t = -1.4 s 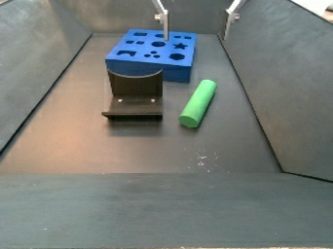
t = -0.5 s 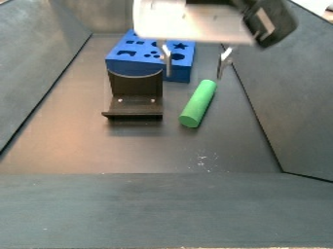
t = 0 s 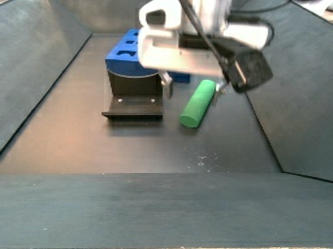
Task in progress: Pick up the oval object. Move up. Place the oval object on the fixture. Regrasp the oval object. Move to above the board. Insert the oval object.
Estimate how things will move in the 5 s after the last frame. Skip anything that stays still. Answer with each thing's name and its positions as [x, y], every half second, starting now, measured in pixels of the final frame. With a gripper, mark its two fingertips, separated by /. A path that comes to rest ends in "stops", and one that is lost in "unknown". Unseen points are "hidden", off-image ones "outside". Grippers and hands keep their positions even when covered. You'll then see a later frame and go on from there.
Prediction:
green oval peg: [198, 103] [199, 104] [200, 104] [199, 104] [195, 99] [195, 85] [198, 64] [196, 46] [190, 30] [177, 22] [160, 21]
gripper: [172, 97]/[211, 103] [177, 112]/[213, 119] [187, 114]/[203, 118] [189, 115]/[205, 118] [183, 110]/[199, 114] [183, 97]/[200, 101] [184, 81]/[202, 84] [186, 53]/[207, 56] [183, 35]/[204, 37] [164, 34]/[184, 34] [148, 33]/[167, 33]

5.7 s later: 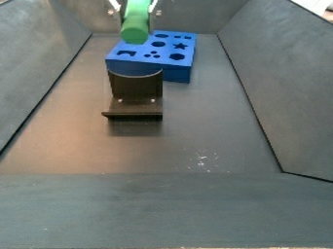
green oval peg: [136, 19] [135, 35] [135, 50] [134, 61] [134, 69] [134, 77] stops
gripper: [124, 32]/[146, 32] [121, 32]/[143, 32] [124, 51]/[144, 51] [126, 82]/[144, 81] [125, 98]/[142, 98] [113, 92]/[151, 92] [107, 66]/[149, 65] [119, 59]/[162, 57] [141, 59]/[184, 59] [165, 59]/[205, 63] [171, 52]/[204, 59]

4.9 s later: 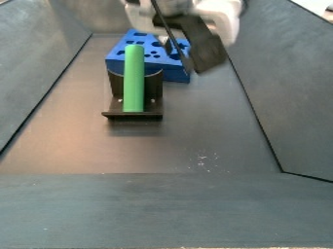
green oval peg: [134, 78] [134, 78] [134, 78] [134, 78] [134, 78] [134, 78] [134, 78] [134, 78] [133, 78] [131, 76] [130, 73]
gripper: [171, 54]/[204, 60] [173, 54]/[202, 60] [176, 57]/[197, 59] [178, 60]/[191, 55] [184, 63]/[187, 49] [187, 64]/[187, 50] [187, 64]/[189, 49] [174, 63]/[176, 48] [160, 63]/[159, 48] [149, 64]/[146, 49] [141, 64]/[135, 49]

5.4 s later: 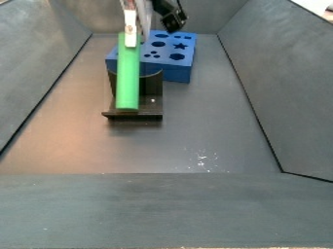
green oval peg: [128, 71] [114, 38] [99, 9] hidden hidden hidden hidden hidden hidden hidden hidden
gripper: [135, 55]/[132, 47] [125, 26]/[121, 12] outside outside outside outside outside outside outside outside outside

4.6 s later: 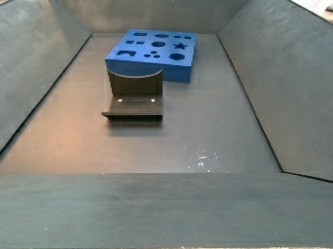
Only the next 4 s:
green oval peg: hidden hidden [169, 1] [167, 1] [165, 2] [163, 3] [161, 4] [161, 6] [161, 12]

